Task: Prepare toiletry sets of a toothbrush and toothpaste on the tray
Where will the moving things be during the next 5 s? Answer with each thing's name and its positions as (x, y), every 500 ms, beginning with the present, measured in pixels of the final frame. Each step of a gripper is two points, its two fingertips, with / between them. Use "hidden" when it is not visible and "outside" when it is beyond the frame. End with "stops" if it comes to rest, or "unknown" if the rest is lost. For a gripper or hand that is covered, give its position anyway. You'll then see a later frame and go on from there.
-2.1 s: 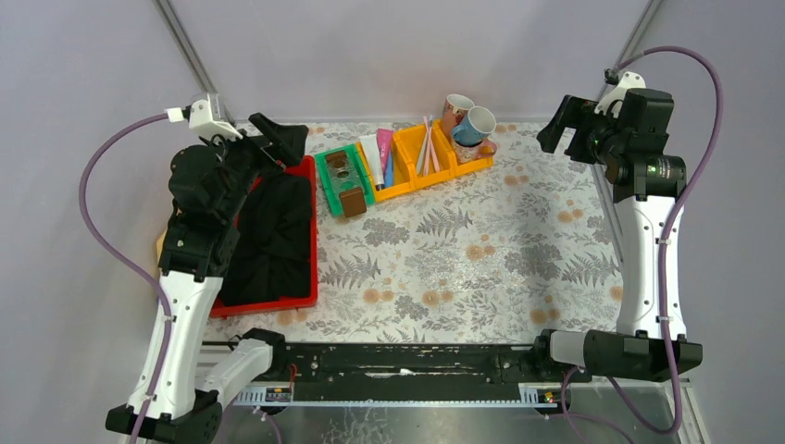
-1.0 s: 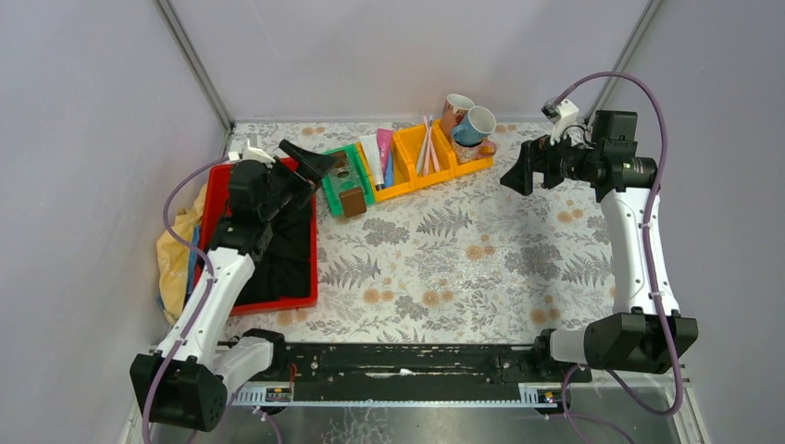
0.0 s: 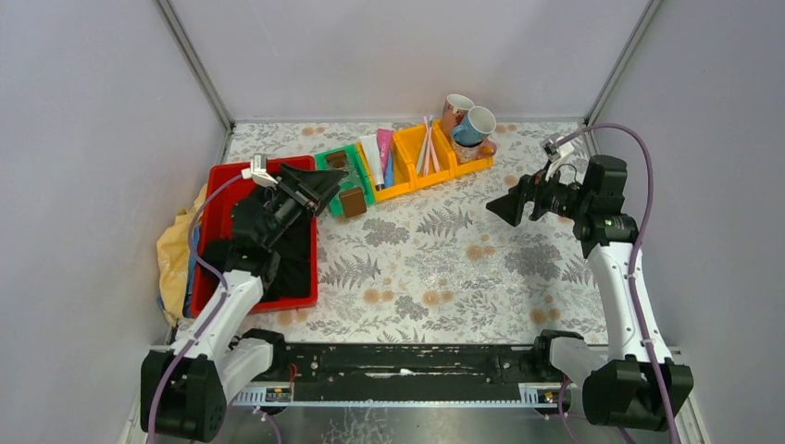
clear holder with brown wooden ends: (346, 183) (346, 183) (346, 183) (346, 183) (346, 183) (346, 183) (346, 183) (346, 182) (346, 177) (355, 171) (397, 190)
robot's left gripper: (341, 183)/(344, 169) (342, 165)/(356, 149) (330, 186)/(344, 164) (331, 188)/(343, 167) (330, 193)/(342, 172) (336, 194)/(345, 177) (341, 193)/(345, 184) (341, 185)/(342, 181) (340, 177)/(340, 177) (344, 170)/(344, 170) (383, 182)/(383, 182)
robot's right gripper: (487, 204)/(508, 190) (484, 202)/(503, 188) (484, 208)/(503, 195) (485, 210)/(505, 197) (485, 210)/(506, 196) (485, 210)/(506, 196) (485, 210)/(506, 196) (485, 210)/(506, 196) (486, 210)/(507, 196) (485, 210)/(506, 196) (481, 229)/(493, 208)

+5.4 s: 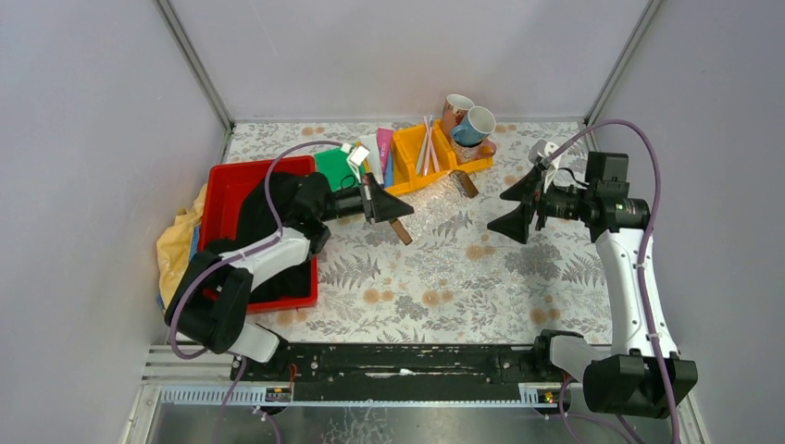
clear holder with brown wooden ends: (433, 206) (445, 214) (455, 221) (465, 227) (469, 231) (478, 229) (477, 216) stops
robot's left gripper: (417, 206)/(417, 206) (436, 222)/(436, 222) (449, 225)/(449, 225) (455, 226)/(455, 226) (453, 218)/(459, 219) (385, 184)/(399, 187) (342, 195)/(369, 203) (320, 208)/(353, 217) stops
robot's right gripper: (488, 225)/(499, 197) (492, 219)/(512, 195) (485, 222)/(508, 203) (487, 220)/(506, 206) (494, 219)/(506, 212) (503, 219)/(516, 213) (503, 211)/(517, 210) (497, 217)/(510, 217) stops

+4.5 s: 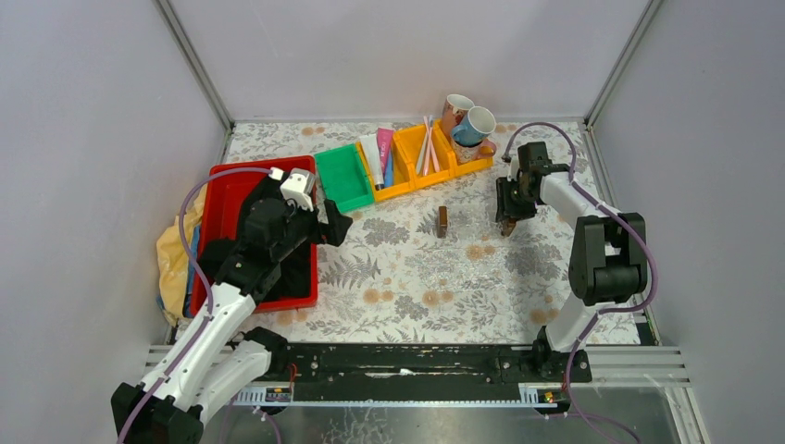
robot's left gripper: (321, 210)/(353, 219) (321, 210)/(353, 219) (321, 210)/(353, 219) (321, 210)/(353, 219) (321, 210)/(353, 219) (321, 210)/(353, 219) (323, 210)/(355, 220) (344, 196)/(369, 196) (354, 166)/(382, 158) (365, 155)/(398, 146) (365, 154)/(398, 151)
robot's right gripper: (498, 220)/(511, 220) (499, 220)/(512, 220) (498, 220)/(514, 220) (497, 220)/(514, 220) (501, 218)/(514, 218) (501, 218)/(515, 218) (500, 207)/(523, 205) (483, 212)/(499, 199) (480, 214)/(494, 200) (486, 210)/(503, 197) (487, 209)/(505, 197)

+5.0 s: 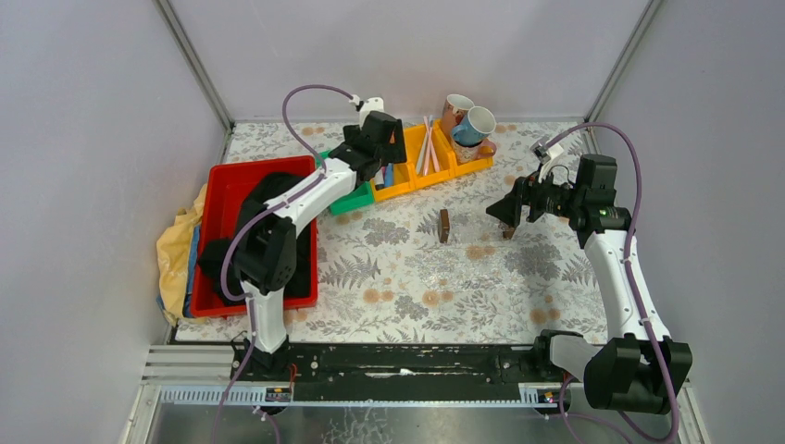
blue mug with white interior: (473, 125) (473, 125) (473, 125) (473, 125) (473, 125) (473, 125) (474, 125) (476, 125) (481, 117) (488, 90) (453, 125)
robot's left gripper: (365, 154)/(398, 150) (394, 152)/(423, 158) (416, 121)/(433, 135) (434, 118)/(445, 139) (451, 116)/(459, 133) (456, 117)/(462, 131) (463, 122)/(466, 128) (463, 120)/(465, 125) (470, 111)/(473, 115) (467, 82)/(470, 87) (429, 117)/(433, 122)

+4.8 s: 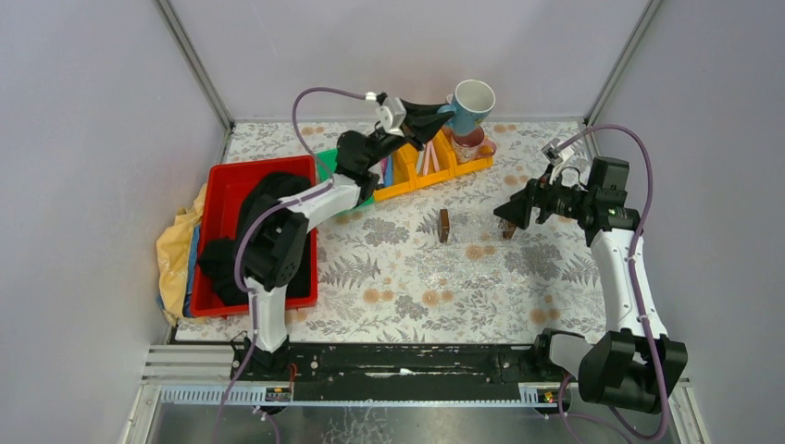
blue mug with white interior: (469, 107) (431, 151) (432, 197) (435, 225) (438, 239) (439, 246) (438, 249) (438, 250) (443, 251) (446, 254) (438, 260)
robot's left gripper: (447, 100)/(451, 105) (406, 150)/(410, 155) (404, 198)/(407, 203) (414, 225)/(417, 231) (421, 240)/(424, 245) (422, 248)/(425, 253) (422, 250)/(425, 256) (418, 244)/(426, 260) (392, 236)/(412, 269) (364, 221)/(396, 239) (340, 230)/(375, 242)
robot's right gripper: (495, 211)/(511, 198) (493, 219)/(506, 201) (493, 219)/(505, 201) (492, 220)/(503, 202) (489, 221)/(497, 206) (460, 232)/(471, 216) (448, 247)/(455, 234) (450, 238)/(450, 238) (457, 236)/(457, 236) (456, 239)/(456, 239) (448, 244)/(448, 244)

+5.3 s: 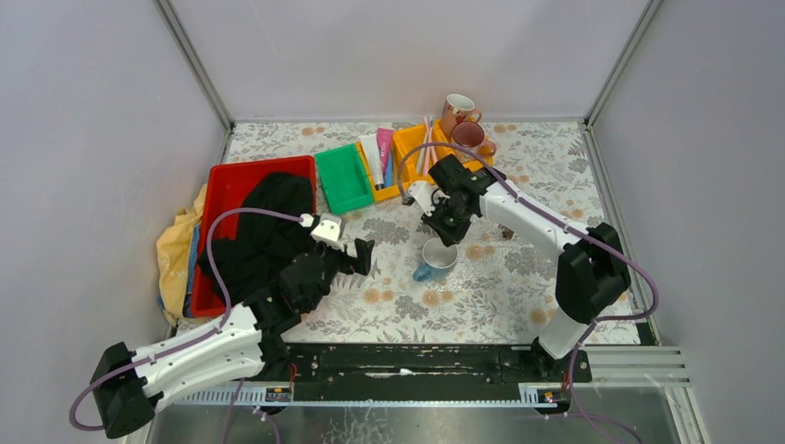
robot's left gripper: (340, 231)/(375, 242) (339, 232)/(374, 243) (340, 232)/(374, 243) (342, 232)/(376, 244) (347, 234)/(380, 245) (355, 232)/(387, 243) (359, 232)/(391, 243) stops
robot's right gripper: (447, 244)/(447, 244) (445, 247)/(446, 244) (443, 249)/(447, 243) (442, 250)/(449, 236) (450, 238)/(460, 223) (479, 180)/(494, 168) (472, 142)/(489, 133) (462, 113)/(478, 105) (455, 100)/(470, 94) (442, 104)/(456, 97) (439, 109)/(450, 102)

